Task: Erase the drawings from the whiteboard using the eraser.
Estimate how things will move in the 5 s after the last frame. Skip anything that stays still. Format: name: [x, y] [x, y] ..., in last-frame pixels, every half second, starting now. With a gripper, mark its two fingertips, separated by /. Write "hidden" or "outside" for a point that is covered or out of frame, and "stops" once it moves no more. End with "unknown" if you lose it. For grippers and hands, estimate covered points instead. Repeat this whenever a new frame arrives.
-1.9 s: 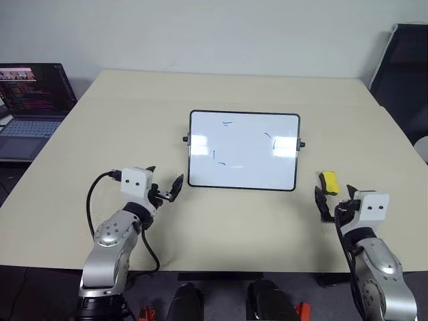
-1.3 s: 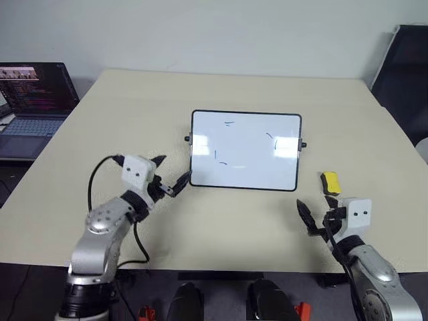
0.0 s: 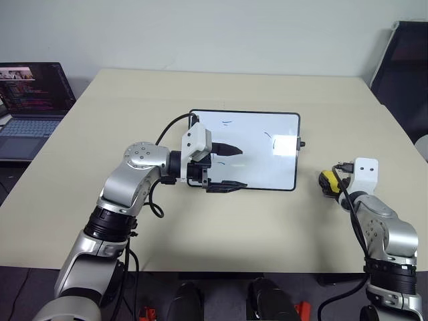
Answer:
yellow and black eraser: [329, 183] [331, 181] [329, 178] [291, 169] [274, 136] [278, 140] [281, 138] [280, 151] [273, 174] [266, 175] [248, 146]
left gripper: [243, 152]/[247, 185] [239, 157]/[243, 189] [220, 161]/[231, 189] [210, 152]/[225, 177] [215, 140]/[231, 165] [220, 142]/[234, 168] [220, 145]/[235, 171] [204, 142]/[221, 164] [171, 161]/[192, 178] [165, 162]/[188, 178] [166, 141]/[191, 158]
right gripper: [319, 177]/[347, 177] [322, 175]/[338, 174] [318, 171]/[335, 170] [276, 165]/[294, 162] [262, 134]/[277, 129] [267, 139]/[282, 133] [270, 137]/[285, 131] [268, 150]/[283, 144] [257, 171]/[274, 166] [250, 173]/[267, 167] [233, 143]/[251, 137]

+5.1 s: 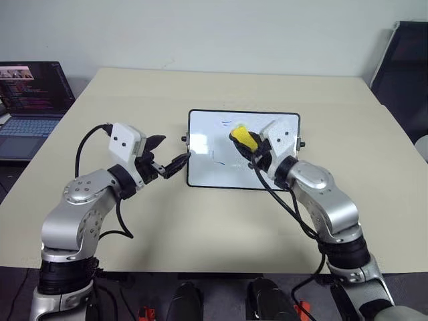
yellow and black eraser: [244, 138] [239, 125] [220, 124] [227, 124] [225, 129] [223, 134] [237, 138] [254, 171] [251, 182] [221, 162] [221, 165]
left gripper: [166, 136]/[191, 153] [171, 126]/[195, 142] [177, 131]/[200, 148] [180, 133]/[202, 149] [183, 135]/[204, 151] [185, 136]/[206, 152] [173, 145]/[195, 160] [155, 163]/[179, 177] [160, 158]/[183, 174] [168, 157]/[190, 175] [177, 174]/[196, 195]
right gripper: [229, 136]/[247, 130] [227, 124]/[242, 118] [209, 125]/[223, 116] [216, 125]/[229, 116] [215, 130]/[227, 121] [213, 136]/[225, 126] [224, 139]/[239, 130] [238, 171]/[254, 163] [235, 181]/[251, 173] [207, 163]/[221, 152] [209, 167]/[221, 156]

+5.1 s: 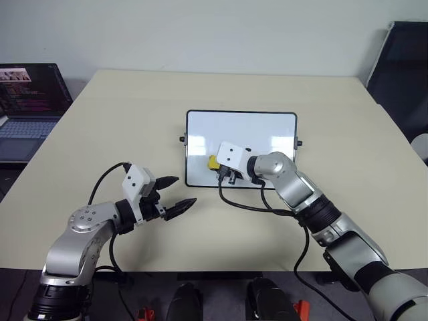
yellow and black eraser: [221, 165] [225, 165] [228, 160] [231, 154] [236, 156] [278, 139] [328, 178] [336, 177] stops
left gripper: [179, 178]/[197, 199] [182, 175]/[199, 195] [183, 175]/[201, 196] [185, 175]/[202, 195] [186, 169]/[204, 189] [211, 151]/[225, 177] [266, 158]/[271, 190] [285, 166]/[287, 198] [266, 165]/[272, 194] [181, 165]/[203, 176] [148, 165]/[177, 169]
right gripper: [209, 168]/[221, 156] [217, 171]/[221, 156] [220, 168]/[221, 152] [222, 162]/[219, 146] [228, 164]/[225, 148] [264, 136]/[281, 132] [317, 172]/[334, 170] [323, 169]/[344, 169] [318, 172]/[350, 172] [320, 181]/[351, 183] [325, 183]/[356, 187]

